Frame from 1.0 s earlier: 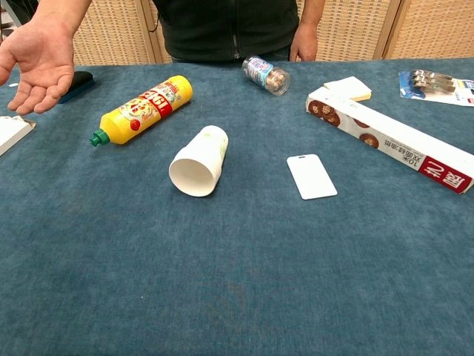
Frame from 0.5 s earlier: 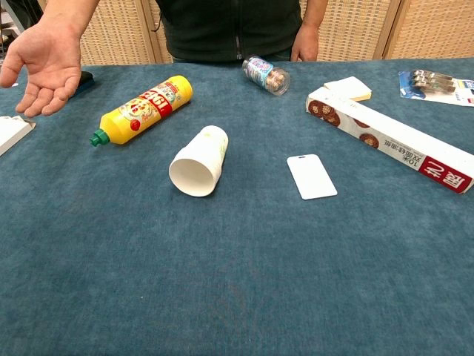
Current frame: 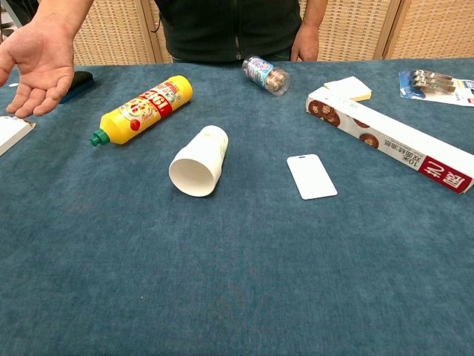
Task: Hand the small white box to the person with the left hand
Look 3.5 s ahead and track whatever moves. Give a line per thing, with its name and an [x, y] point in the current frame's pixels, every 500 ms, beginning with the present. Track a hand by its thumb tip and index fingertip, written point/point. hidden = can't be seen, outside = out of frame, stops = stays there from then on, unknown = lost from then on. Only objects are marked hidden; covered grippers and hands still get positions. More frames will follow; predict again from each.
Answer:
small white box: [9, 133] [9, 133] [9, 133] hidden hidden [16, 22] [30, 42] [34, 46]
human hand on the left: [1, 83]/[10, 111] [1, 83]/[11, 111] [1, 81]/[12, 108] [2, 81]/[13, 108] [2, 82]/[13, 108] [1, 76]/[7, 105] [1, 66]/[1, 98] [2, 51]/[0, 85]

